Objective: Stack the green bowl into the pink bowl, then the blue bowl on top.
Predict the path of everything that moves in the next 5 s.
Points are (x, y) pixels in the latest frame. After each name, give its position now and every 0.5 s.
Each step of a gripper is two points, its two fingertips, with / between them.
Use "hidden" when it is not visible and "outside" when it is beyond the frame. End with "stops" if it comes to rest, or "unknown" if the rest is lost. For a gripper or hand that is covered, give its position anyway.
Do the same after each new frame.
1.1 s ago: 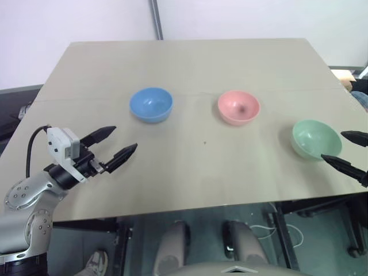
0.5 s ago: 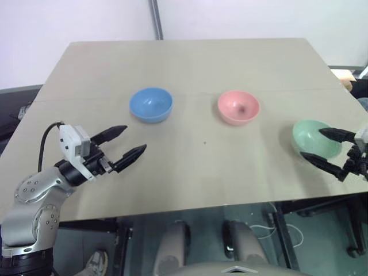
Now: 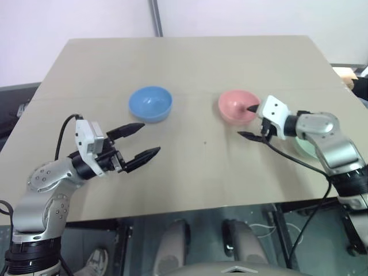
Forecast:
pink bowl: (239, 108) (223, 110) (208, 130) (205, 143) (205, 144) (205, 144) (205, 144) (205, 144) (205, 144) (205, 143) (204, 139)
green bowl: (316, 140) (316, 140) (316, 140) (316, 140) (316, 137) (295, 130) (213, 126) (207, 142) (207, 142) (207, 141) (205, 134)
blue bowl: (151, 105) (151, 105) (151, 105) (151, 105) (151, 105) (151, 105) (151, 105) (151, 105) (162, 103) (204, 103) (205, 128)
left gripper: (145, 124)/(160, 148) (140, 134)/(156, 156) (138, 135)/(154, 157) (142, 135)/(157, 156) (146, 134)/(160, 156) (149, 133)/(161, 155) (142, 126)/(156, 148) (133, 104)/(148, 126) (164, 113)/(165, 125) (196, 117)/(198, 128) (190, 96)/(190, 120)
right gripper: (247, 109)/(237, 132) (224, 123)/(217, 135) (214, 139)/(213, 154) (246, 133)/(241, 155) (281, 131)/(271, 147) (281, 138)/(274, 147) (213, 133)/(206, 148) (224, 109)/(215, 140) (244, 102)/(228, 130) (262, 108)/(244, 134) (267, 113)/(248, 136)

